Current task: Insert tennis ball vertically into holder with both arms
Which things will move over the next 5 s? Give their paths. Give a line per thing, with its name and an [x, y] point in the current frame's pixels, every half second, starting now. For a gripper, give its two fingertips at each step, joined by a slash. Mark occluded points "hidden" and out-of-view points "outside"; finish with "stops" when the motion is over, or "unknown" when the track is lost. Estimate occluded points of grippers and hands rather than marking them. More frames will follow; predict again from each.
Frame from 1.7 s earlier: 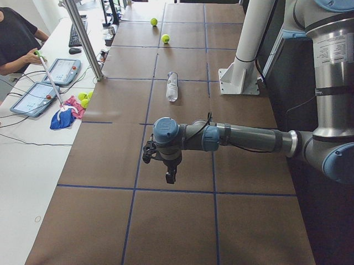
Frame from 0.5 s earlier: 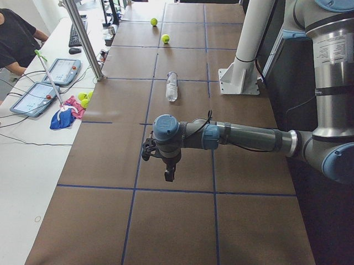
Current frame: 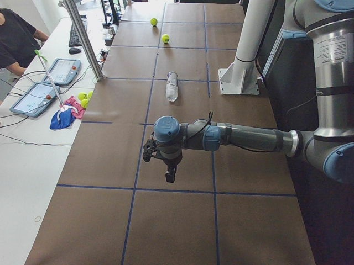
robot's left gripper: [173, 179]/[177, 160] [166, 164]/[173, 147] [156, 128]/[167, 116] [157, 89]/[170, 84] [162, 69]/[175, 68] [162, 69]/[174, 70] [167, 72]/[179, 74] [166, 75]/[178, 77] [166, 79]/[178, 81] [167, 81]/[178, 83] [166, 78]/[174, 80]

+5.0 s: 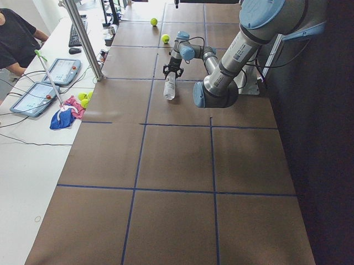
clear tennis ball can: [170, 86] [167, 75] [163, 64] [160, 53] [162, 57] [164, 60] [165, 61] [166, 63] [168, 66] stops
robot's left gripper: [166, 79]/[174, 81] [159, 61]/[166, 62] [154, 44]/[161, 42] [154, 46]/[162, 43] [157, 51]/[165, 48] [159, 55]/[166, 51] [159, 55]/[166, 51] [159, 56]/[167, 52] [162, 59]/[169, 55] stops
robot's right gripper: [178, 8]/[177, 4] [175, 10]/[174, 7] [167, 20]/[165, 16] [165, 30]/[163, 24] [165, 32]/[163, 26] [165, 36]/[164, 30] [167, 42]/[165, 36] [166, 42]/[165, 37] [161, 41]/[161, 37] [162, 35]/[162, 32] [166, 38]/[167, 36]

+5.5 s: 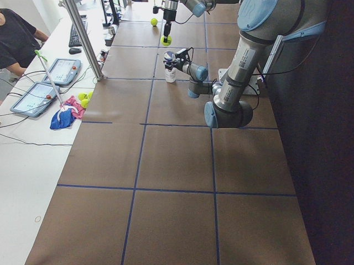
yellow tennis ball: [166, 41] [166, 47] [169, 64] [171, 77] stops
robot's right gripper: [165, 43]/[166, 41] [166, 49]/[167, 46] [167, 51]/[168, 48] [167, 49]/[169, 46] [160, 36]/[161, 33] [150, 24]/[149, 18] [146, 19]/[145, 13] [150, 20]/[149, 13] [153, 23]/[152, 16] [155, 25]/[154, 18] [153, 24]/[152, 19]

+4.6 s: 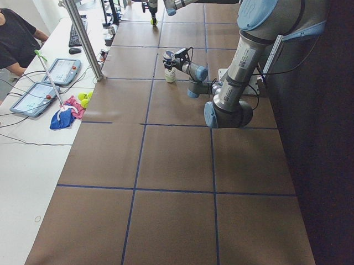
yellow tennis ball: [154, 22] [155, 24] [157, 27] [162, 35] [167, 42] [169, 46] [169, 51] [170, 59] [171, 68] stops
robot's left gripper: [164, 61]/[172, 56] [164, 61]/[172, 56] [164, 61]/[172, 56] [164, 61]/[172, 56] [164, 61]/[172, 56] [164, 61]/[172, 56] [164, 61]/[172, 56] [164, 61]/[173, 56] [164, 58]/[174, 52] [165, 51]/[175, 45] [159, 50]/[169, 42]
robot's right gripper: [155, 25]/[154, 18] [152, 23]/[151, 19] [158, 29]/[160, 27] [164, 39]/[167, 38] [167, 45]/[169, 45] [166, 48]/[169, 46] [166, 47]/[170, 46] [164, 44]/[168, 43] [158, 38]/[163, 37] [156, 36]/[160, 35] [152, 32]/[156, 30]

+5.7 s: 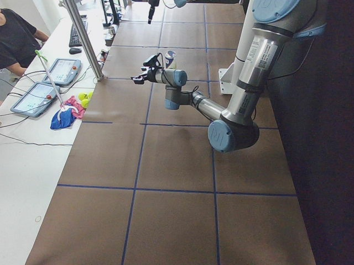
robot's left gripper: [132, 77]/[142, 69] [116, 109]/[125, 97] [109, 137]/[117, 122] [113, 166]/[123, 149] [135, 186]/[139, 165] [151, 196]/[154, 175] [149, 193]/[153, 172] [156, 194]/[161, 174] [158, 201]/[164, 181] [158, 202]/[165, 183] [163, 203]/[168, 184]
robot's right gripper: [149, 24]/[151, 20] [148, 14]/[149, 10] [150, 6]/[150, 2] [157, 6]/[158, 1] [167, 6]/[168, 2] [170, 5]/[170, 1] stops

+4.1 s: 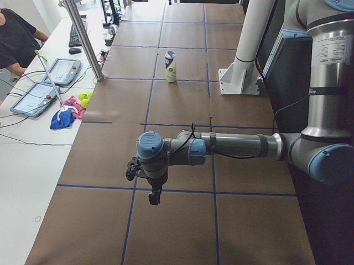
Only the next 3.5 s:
robot's left gripper: [158, 201]/[164, 182] [159, 203]/[165, 183] [163, 203]/[169, 183] [163, 201]/[169, 182] [164, 197]/[169, 177] [164, 196]/[169, 177] [162, 195]/[168, 176] [161, 194]/[167, 174]
robot's right gripper: [171, 5]/[171, 0] [171, 5]/[171, 0] [171, 5]/[171, 0] [171, 4]/outside [173, 3]/outside [177, 3]/outside [179, 3]/outside [179, 3]/outside

